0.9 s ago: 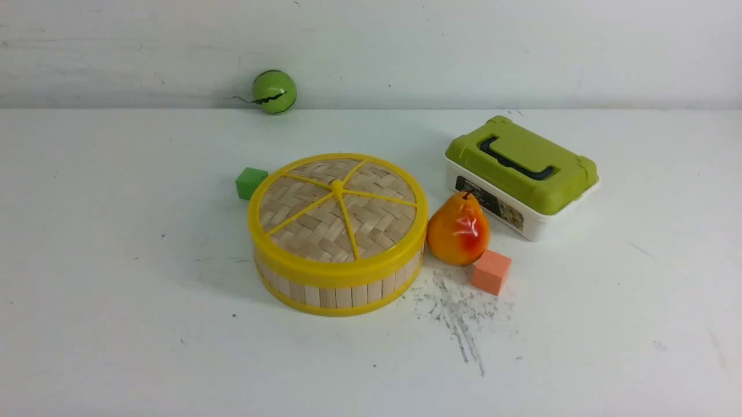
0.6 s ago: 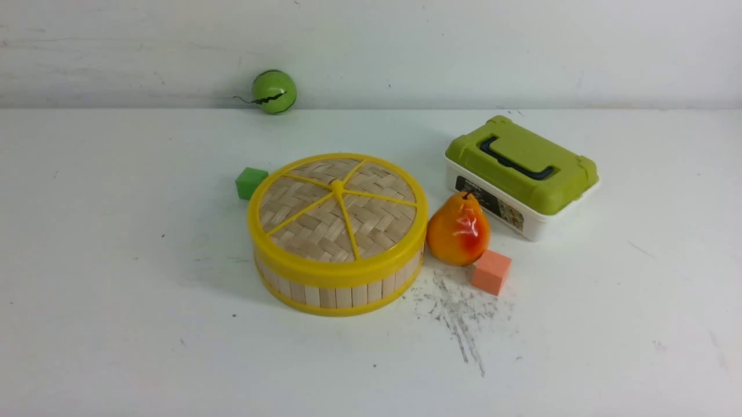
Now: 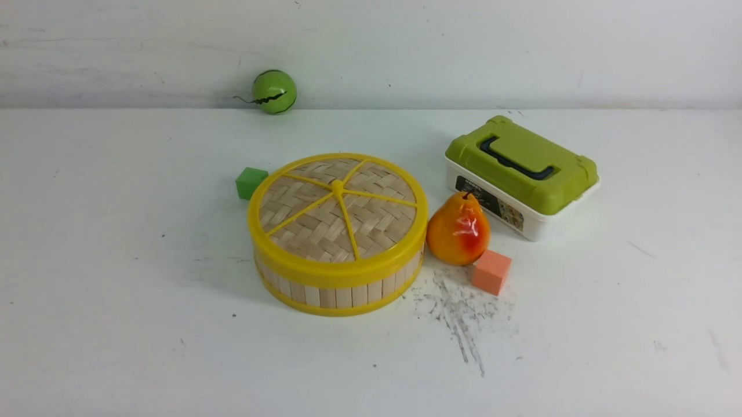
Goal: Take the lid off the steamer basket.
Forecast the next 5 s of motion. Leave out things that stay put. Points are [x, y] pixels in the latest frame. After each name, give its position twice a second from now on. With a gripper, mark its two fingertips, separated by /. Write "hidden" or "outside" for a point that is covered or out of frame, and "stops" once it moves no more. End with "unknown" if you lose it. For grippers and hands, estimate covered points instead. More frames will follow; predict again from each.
yellow-rimmed woven steamer lid: [337, 215] [337, 215] [337, 215] [337, 215] [337, 215] [337, 215] [337, 215] [337, 215] [337, 215] [337, 212] [279, 86]
black robot gripper: outside outside outside outside outside outside [284, 199]/[303, 193] [298, 197]/[317, 193] [315, 195]/[334, 193] [328, 188]/[347, 188] [268, 58]/[289, 54]

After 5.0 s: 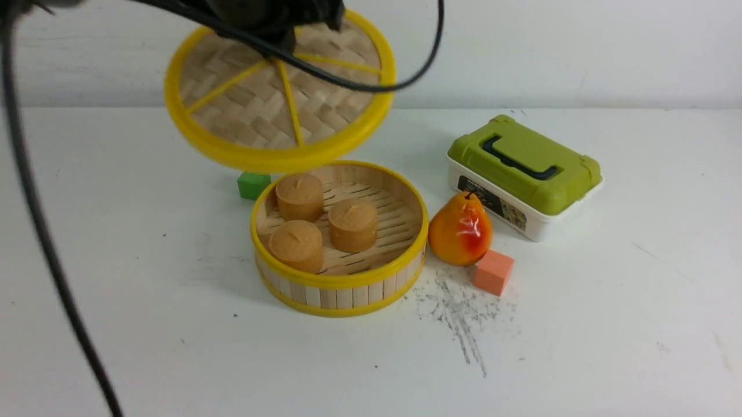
yellow-rimmed woven steamer lid: [279, 86] [110, 147] [129, 251] [139, 272] stops
black robot gripper: [268, 58]/[289, 54] [89, 116]/[112, 112] [114, 230]/[135, 225] [83, 208]/[121, 207] [56, 174]/[107, 176] outside outside outside outside outside outside

